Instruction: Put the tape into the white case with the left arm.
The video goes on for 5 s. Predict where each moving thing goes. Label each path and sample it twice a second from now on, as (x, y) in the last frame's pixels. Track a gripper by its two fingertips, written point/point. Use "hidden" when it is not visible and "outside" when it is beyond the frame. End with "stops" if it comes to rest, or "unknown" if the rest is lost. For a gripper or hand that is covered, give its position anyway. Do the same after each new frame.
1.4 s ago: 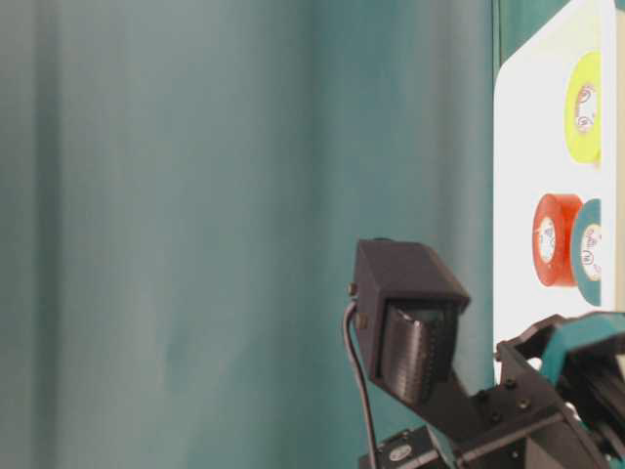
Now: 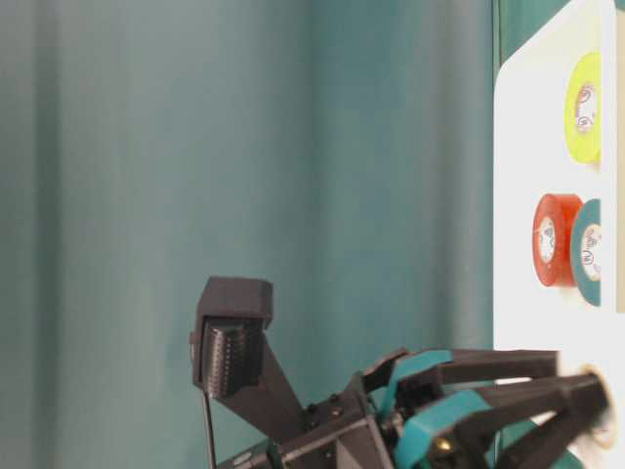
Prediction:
white tape roll: (607, 403) (560, 391) (550, 378) (565, 367) (579, 350) (585, 343) stops
robot's left gripper: (578, 360)/(600, 377) (521, 353)/(538, 367) (518, 346)/(534, 354) (521, 343)/(544, 354) (506, 343)/(557, 368) (471, 380)/(519, 417) outside outside outside outside outside

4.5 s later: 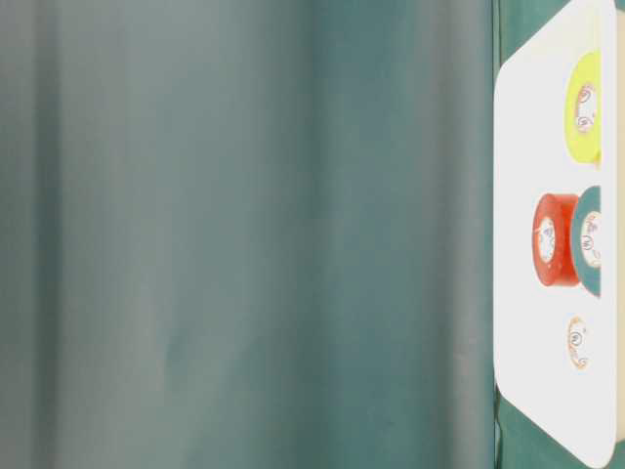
robot's left gripper: outside outside outside outside outside outside outside outside outside outside (535, 401)/(551, 416)

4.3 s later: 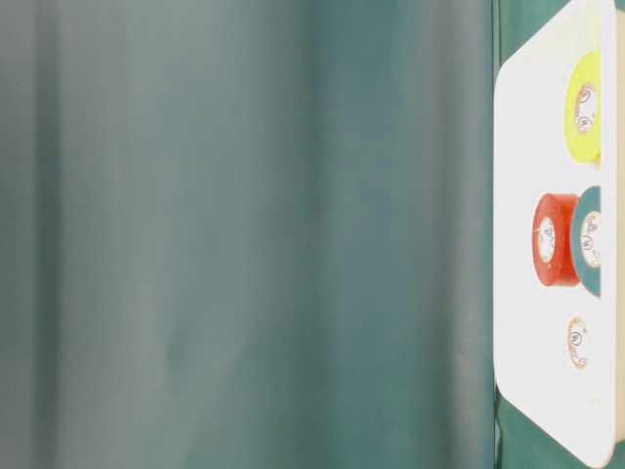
blue tape roll: hidden hidden hidden (505, 364) (510, 346) (526, 339) (543, 331) stops
robot's left gripper: outside (595, 444)/outside (494, 381)/(506, 388) (469, 356)/(480, 356) (484, 342)/(494, 341) (471, 344)/(507, 338) (464, 356)/(502, 352) (455, 389)/(497, 404) (471, 461)/outside outside outside

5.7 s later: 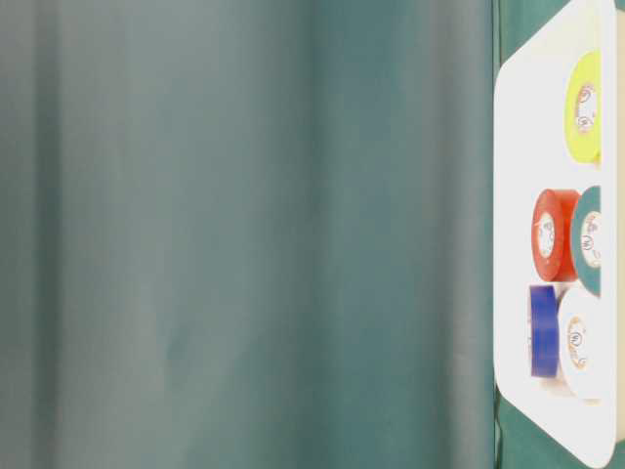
robot's left gripper: outside outside outside outside outside outside outside outside outside outside (511, 338)/(526, 348)

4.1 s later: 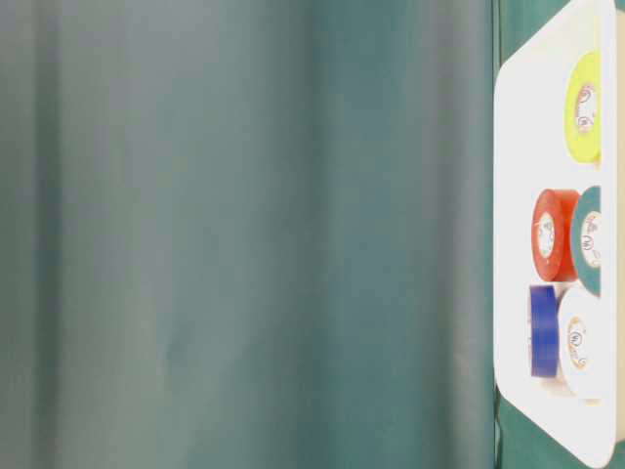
black tape roll: hidden hidden hidden (499, 234) (480, 189) (493, 167) (536, 141) (552, 126) stops
robot's left gripper: outside outside (497, 311)/(511, 318) (473, 221)/(485, 221) (459, 187)/(468, 183) (453, 171)/(463, 165) (440, 179)/(477, 156) (435, 208)/(471, 189) (438, 273)/(478, 277) (473, 320)/(520, 348) (506, 370)/(558, 414)

